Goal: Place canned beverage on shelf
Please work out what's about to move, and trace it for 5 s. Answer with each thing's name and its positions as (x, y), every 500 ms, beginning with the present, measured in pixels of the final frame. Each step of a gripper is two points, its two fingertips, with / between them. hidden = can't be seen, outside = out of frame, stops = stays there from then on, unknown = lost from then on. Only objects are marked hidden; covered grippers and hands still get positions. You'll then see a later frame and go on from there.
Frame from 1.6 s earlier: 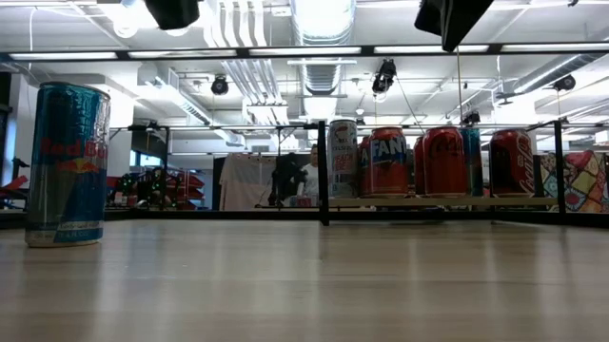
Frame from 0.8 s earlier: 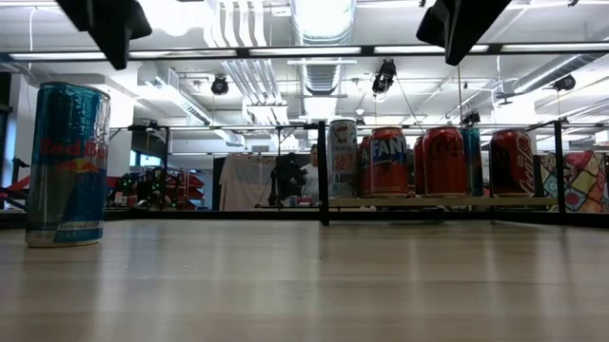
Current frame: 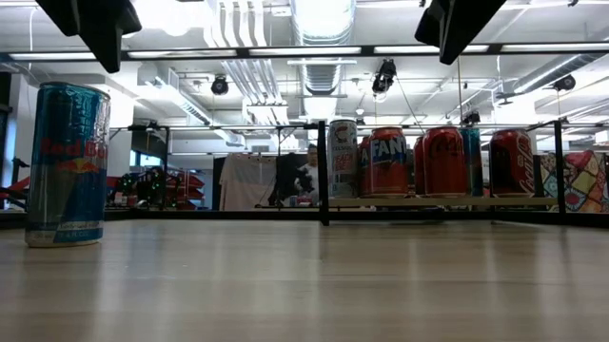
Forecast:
blue and silver Red Bull can: (68, 164) (68, 164) (68, 164) (68, 164) (68, 164) (68, 164) (68, 164) (71, 164) (107, 123) (181, 87) (249, 97)
robot's left gripper: (112, 72)/(72, 42) (98, 97)/(58, 77) (96, 97)/(55, 74) (99, 98)/(60, 76) (98, 106)/(58, 86) (96, 107)/(54, 86) (95, 128)/(52, 112) (97, 131)/(66, 122) (108, 116)/(79, 104) (184, 36)/(154, 9) (250, 70)/(226, 62)
robot's right gripper: (450, 58)/(450, 58) (449, 58)/(449, 58) (444, 55)/(444, 55) (445, 60)/(445, 60) (449, 67)/(449, 67) (449, 67)/(449, 67) (449, 67)/(449, 67) (444, 64)/(444, 64) (428, 44)/(428, 44) (345, 12)/(345, 12) (338, 8)/(338, 8)

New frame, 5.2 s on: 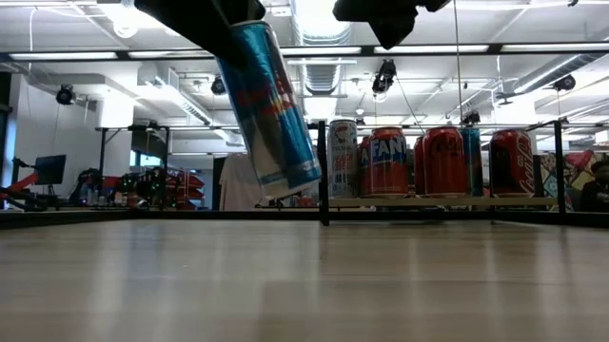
blue and silver Red Bull can: (269, 110) (284, 105) (298, 92) (309, 80) (322, 72) (332, 66) (339, 63) (364, 58) (409, 54) (441, 65) (472, 76)
robot's left gripper: (261, 74)/(239, 68) (269, 78)/(251, 72) (287, 56)/(270, 49) (291, 51)/(274, 43) (300, 44)/(285, 36) (315, 32)/(304, 23) (316, 33)/(304, 25) (320, 18)/(303, 13) (332, 12)/(325, 6) (337, 18)/(344, 15) (312, 24)/(319, 20)
robot's right gripper: (339, 10)/(339, 10) (341, 11)/(335, 28) (341, 15)/(336, 46) (341, 17)/(333, 48) (328, 29)/(323, 67) (320, 40)/(312, 71) (318, 47)/(312, 68) (345, 46)/(337, 61) (397, 29)/(390, 45) (424, 42)/(433, 54) (449, 66)/(462, 77)

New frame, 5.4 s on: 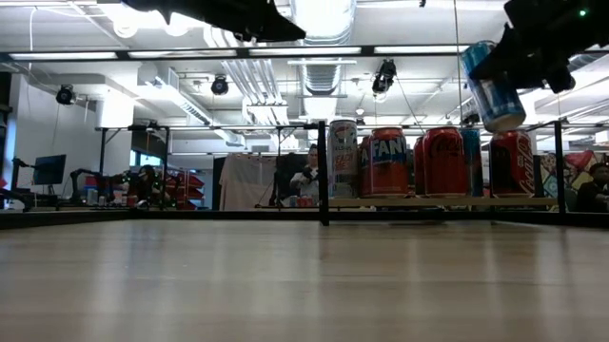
blue and silver Red Bull can: (492, 86) (498, 108) (498, 115) (498, 123) (498, 130) (499, 134) (499, 134) (496, 137) (493, 140) (491, 146) (491, 149)
robot's left gripper: (295, 35)/(302, 35) (288, 43)/(296, 45) (282, 50)/(291, 53) (281, 50)/(290, 54) (280, 52)/(289, 56) (279, 54)/(288, 58) (278, 54)/(287, 60) (277, 55)/(286, 61) (274, 58)/(283, 64) (272, 59)/(281, 67) (276, 58)/(280, 60)
robot's right gripper: (471, 77)/(482, 88) (476, 104)/(490, 111) (480, 121)/(496, 125) (480, 119)/(498, 124) (478, 122)/(497, 125) (480, 123)/(501, 125) (479, 123)/(500, 127) (475, 126)/(496, 130) (474, 130)/(496, 133) (473, 136)/(496, 138) (474, 140)/(497, 141)

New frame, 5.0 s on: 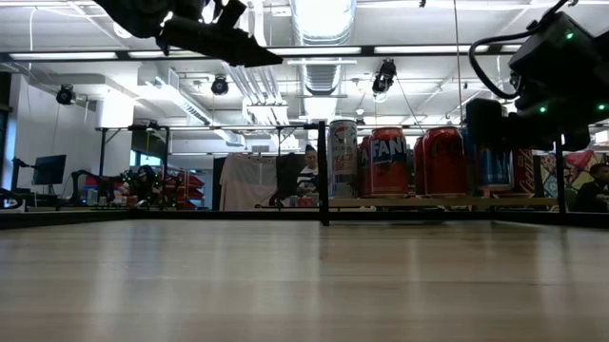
robot's right gripper: (474, 140)/(497, 141) (475, 140)/(498, 142) (472, 143)/(496, 145) (472, 146)/(495, 147) (472, 146)/(496, 147) (469, 146)/(498, 146) (464, 138)/(487, 137) (465, 133)/(486, 133) (465, 138)/(486, 137) stops

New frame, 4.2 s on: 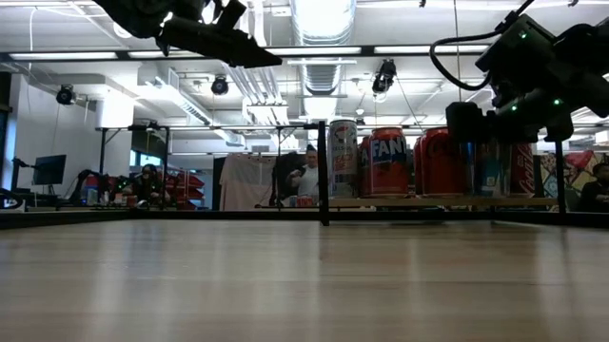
robot's right gripper: (465, 138)/(487, 137) (462, 136)/(484, 136) (462, 137)/(484, 137) (463, 136)/(484, 137) (465, 135)/(486, 134) (465, 136)/(486, 135) (463, 136)/(488, 136) (463, 136)/(488, 136) (463, 134)/(488, 133) (457, 123)/(482, 122) (453, 111)/(477, 109)

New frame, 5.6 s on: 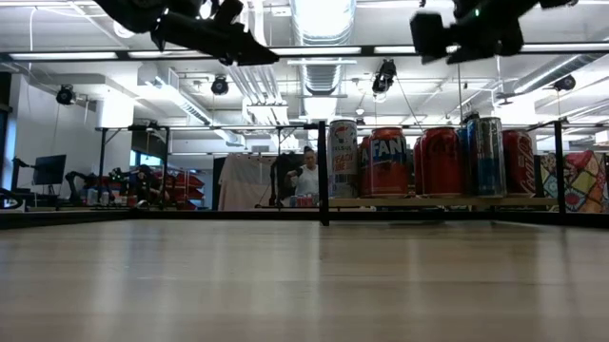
robot's left gripper: (273, 59)/(277, 58) (277, 41)/(279, 33) (284, 17)/(284, 1) (289, 2)/outside outside outside outside (297, 4)/outside stops
robot's right gripper: (425, 65)/(447, 64) (403, 49)/(414, 58) (434, 65)/(439, 71) (494, 86)/(496, 88) (542, 96)/(543, 97) (538, 101)/(539, 102) (533, 105)/(534, 106) (513, 115)/(515, 115) (504, 122)/(506, 122) stops

